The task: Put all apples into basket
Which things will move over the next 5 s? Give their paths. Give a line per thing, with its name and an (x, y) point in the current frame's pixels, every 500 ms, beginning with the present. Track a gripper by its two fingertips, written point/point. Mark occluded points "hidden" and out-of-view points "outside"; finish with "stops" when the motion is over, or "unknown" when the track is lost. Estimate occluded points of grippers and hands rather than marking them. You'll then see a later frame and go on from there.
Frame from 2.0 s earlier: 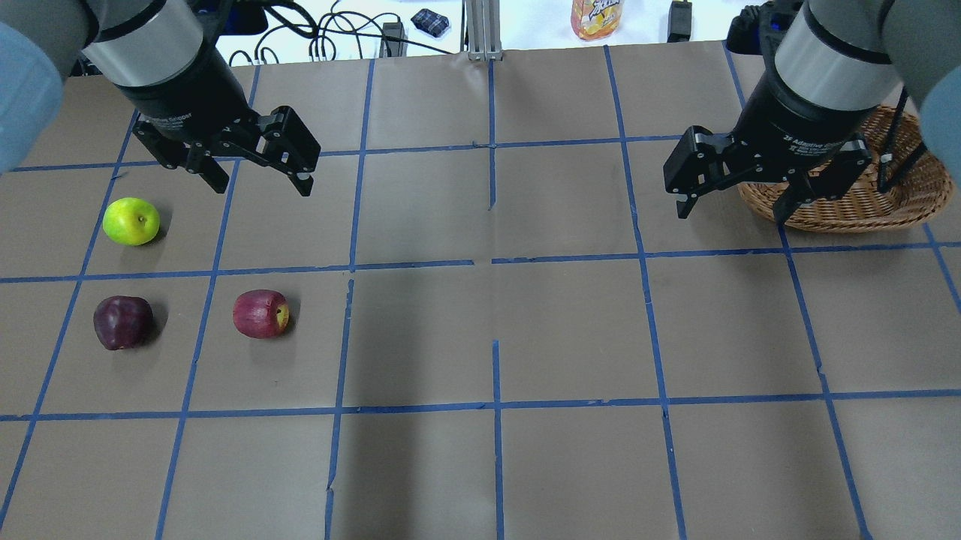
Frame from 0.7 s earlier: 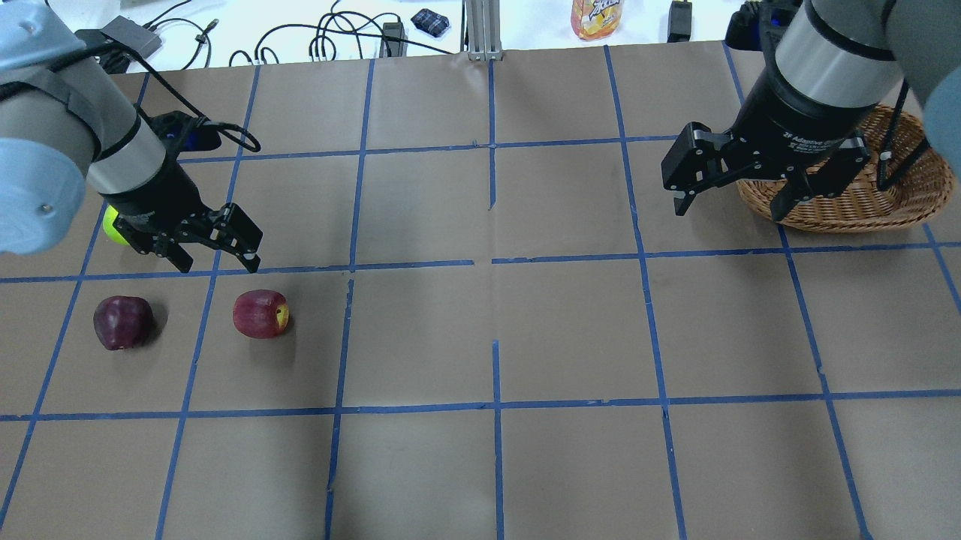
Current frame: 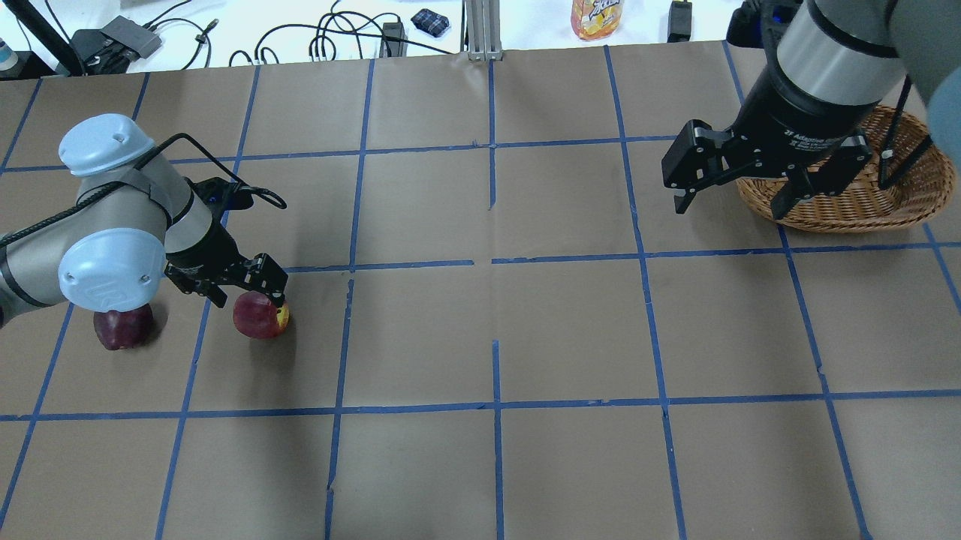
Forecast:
red apple: (261, 314) (261, 314) (261, 313) (319, 294) (395, 299) (471, 304) (506, 304) stops
robot's left gripper: (226, 303)/(280, 302) (226, 307)/(278, 308) (236, 310)/(275, 309) (300, 290)/(340, 286) (438, 288)/(480, 281) (482, 299)/(522, 292) (468, 280)/(522, 272) (322, 219)/(383, 218) (161, 244)/(216, 246) (96, 290)/(150, 286) (83, 318)/(136, 310)
robot's right gripper: (681, 206)/(769, 211) (681, 207)/(769, 212) (680, 209)/(768, 214) (681, 209)/(768, 214) (682, 202)/(769, 208) (682, 204)/(767, 208) (672, 227)/(752, 230) (652, 228)/(726, 234) (547, 248)/(610, 251) (491, 282)/(549, 282) (482, 293)/(538, 292)

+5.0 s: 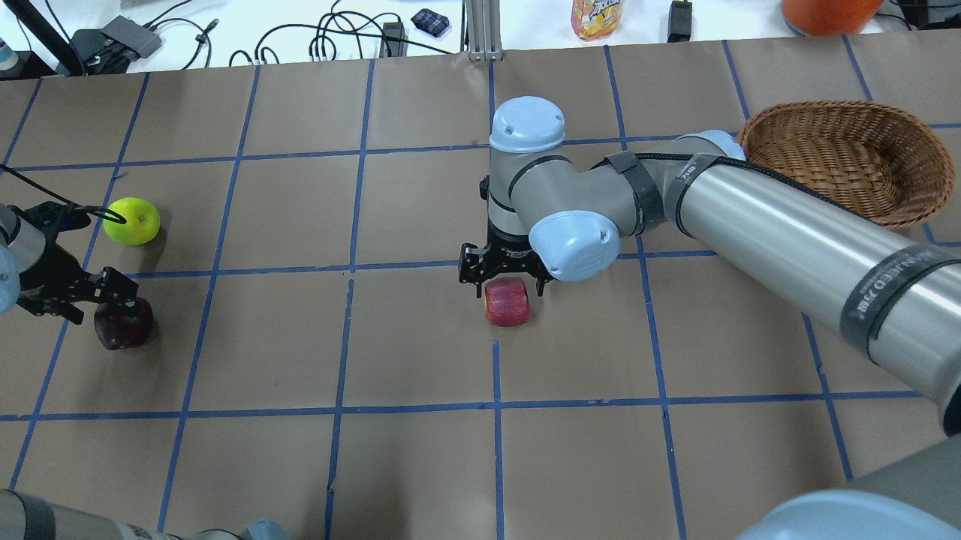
red apple: (506, 301) (509, 301) (514, 275) (583, 202) (709, 156) (826, 153) (841, 163) (833, 182) (830, 191) stops
dark purple apple: (123, 322) (123, 322) (123, 321) (158, 299) (288, 260) (429, 256) (479, 262) (491, 240) (493, 226) (494, 218) (494, 213)
robot's left gripper: (83, 318)/(136, 310) (93, 326)/(145, 317) (104, 329)/(149, 322) (119, 303)/(165, 301) (279, 255)/(327, 252) (417, 254)/(463, 248) (461, 264)/(506, 258) (432, 242)/(484, 237) (284, 213)/(336, 210) (153, 199)/(203, 198) (89, 210)/(133, 207)
robot's right gripper: (482, 293)/(538, 292) (483, 295)/(536, 294) (490, 272)/(529, 273) (563, 188)/(605, 191) (688, 147)/(730, 147) (809, 147)/(852, 143) (826, 157)/(866, 153) (817, 168)/(859, 164) (795, 148)/(854, 146) (625, 134)/(684, 148) (509, 157)/(564, 175)

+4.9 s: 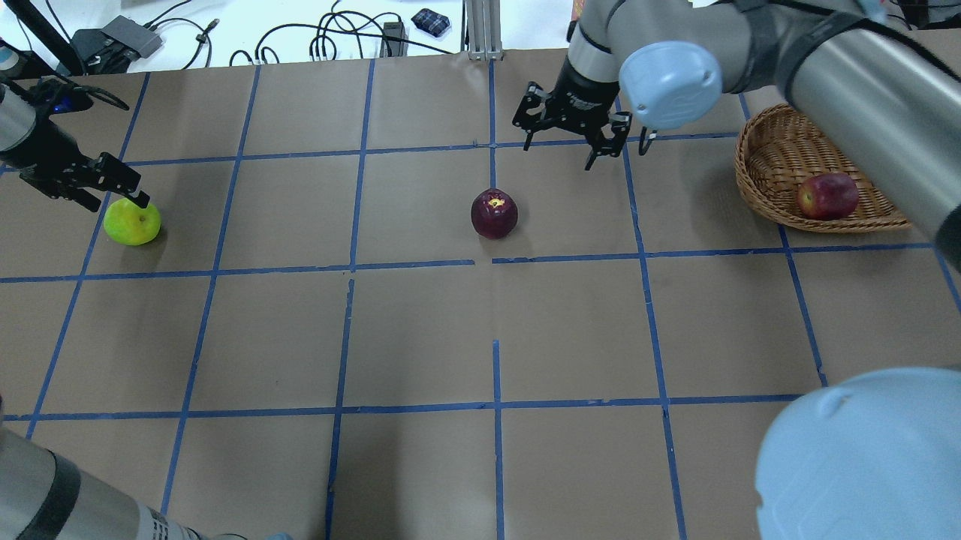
dark purple apple: (494, 213) (494, 213) (494, 213) (497, 215) (508, 188) (650, 160) (800, 133) (888, 128) (890, 152) (880, 176) (880, 179)
green apple: (131, 220) (134, 223) (138, 225) (125, 226) (159, 192) (281, 206) (410, 222) (480, 235) (482, 237) (471, 235) (468, 233)
robot's left gripper: (99, 207)/(145, 203) (87, 214)/(125, 212) (131, 220)/(162, 213) (120, 222)/(151, 217) (150, 192)/(186, 186) (269, 178)/(315, 171) (427, 209)/(474, 201) (459, 231)/(505, 225) (460, 226)/(512, 218) (429, 201)/(484, 194) (334, 176)/(400, 175)
robot's right gripper: (530, 148)/(586, 166) (480, 184)/(531, 200) (472, 203)/(523, 218) (476, 213)/(520, 225) (487, 187)/(529, 200) (611, 119)/(659, 130) (805, 114)/(860, 115) (877, 131)/(927, 123) (879, 153)/(925, 144) (867, 171)/(916, 163) (883, 148)/(943, 137)

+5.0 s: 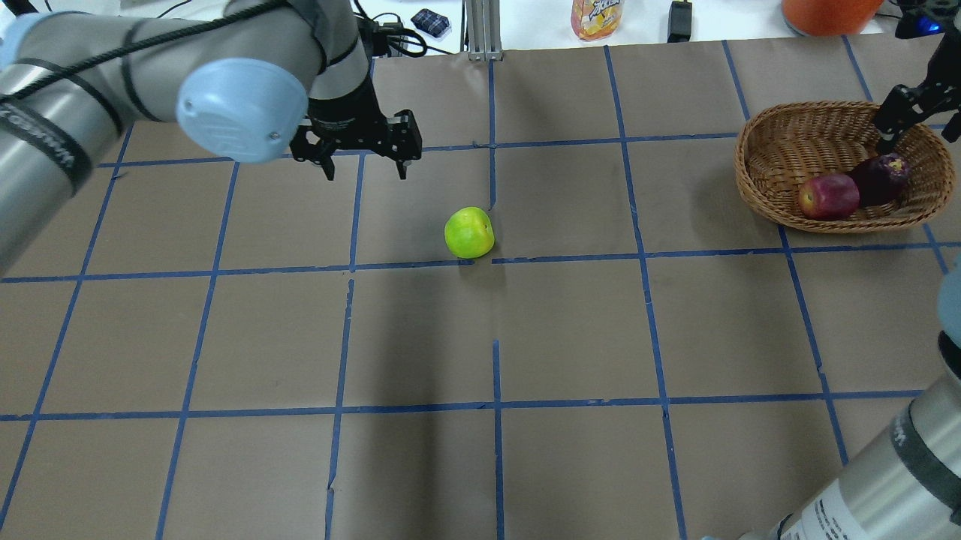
green apple: (468, 233) (470, 235) (470, 235) (470, 235) (475, 231) (498, 207) (522, 184) (641, 159) (788, 135) (795, 159) (785, 171)
robot's left gripper: (333, 176)/(399, 175) (263, 198)/(338, 197) (230, 202)/(305, 198) (213, 196)/(291, 191) (207, 202)/(286, 197) (198, 200)/(278, 193) (197, 202)/(277, 195) stops
robot's right gripper: (882, 147)/(943, 137) (720, 121)/(784, 122) (535, 157)/(595, 162) (453, 202)/(507, 205) (438, 228)/(490, 231) (448, 242)/(491, 242) (485, 200)/(528, 199) (679, 132)/(730, 125) (775, 137)/(825, 132) (772, 165)/(819, 161) (766, 167)/(825, 163)

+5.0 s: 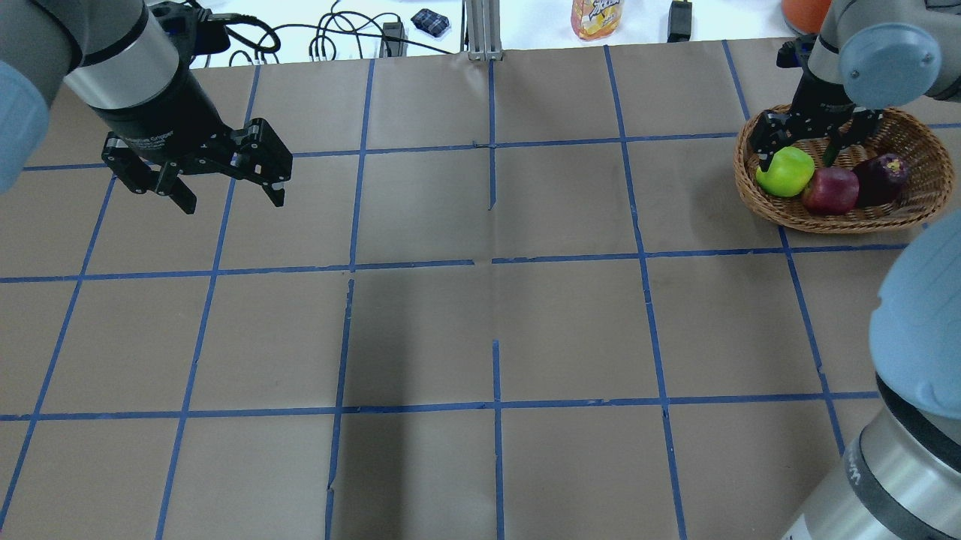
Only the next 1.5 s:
robot's right gripper: (766, 167)/(825, 163) (776, 131)/(845, 133) (717, 131)/(797, 136) (678, 150)/(763, 153)

